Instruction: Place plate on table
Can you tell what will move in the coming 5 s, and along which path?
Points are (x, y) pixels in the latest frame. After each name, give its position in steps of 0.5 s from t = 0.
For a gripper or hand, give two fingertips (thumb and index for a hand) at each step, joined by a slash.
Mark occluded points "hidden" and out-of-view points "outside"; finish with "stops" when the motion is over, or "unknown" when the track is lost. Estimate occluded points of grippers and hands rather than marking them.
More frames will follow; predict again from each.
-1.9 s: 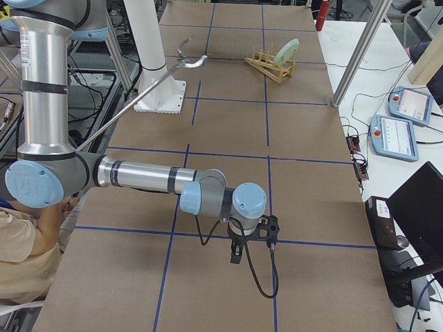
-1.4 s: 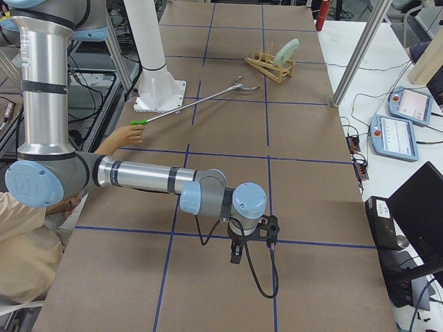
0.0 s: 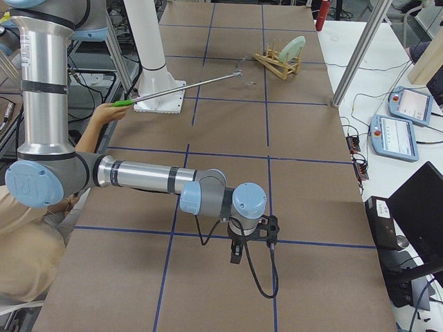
pale green plate: (291, 50) (291, 50) (291, 50) (291, 50) (291, 50) (291, 50) (291, 50) (290, 49) (284, 43) (278, 37) (267, 40)
reacher tool with green handle: (186, 87) (132, 114) (83, 140) (78, 156) (75, 169) hidden hidden hidden hidden hidden hidden
right gripper: outside outside outside outside (279, 29)/(288, 24) (286, 36)/(293, 30) (291, 41)/(297, 35) (293, 39)/(295, 37) (287, 33)/(290, 31) (282, 27)/(284, 25) (272, 33)/(273, 31)
human hand: (129, 107)/(132, 104) (100, 155)/(104, 154) (73, 198)/(79, 200) (73, 198)/(79, 198) (73, 198)/(80, 197) (73, 199)/(79, 198) (73, 200)/(79, 199) (73, 200)/(79, 198) (74, 198)/(80, 196) (74, 196)/(81, 194) (75, 195)/(83, 192)

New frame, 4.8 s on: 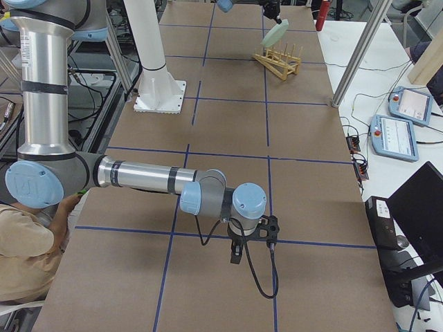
pale green plate: (275, 33) (257, 48) (240, 61) (236, 67) (234, 70) (232, 74) stops
right gripper: (279, 24)/(281, 22) (263, 44)/(264, 42) (249, 64)/(249, 62) (247, 69)/(247, 66) (255, 58)/(255, 55) (263, 47)/(262, 43) (269, 39)/(268, 35) outside outside outside outside

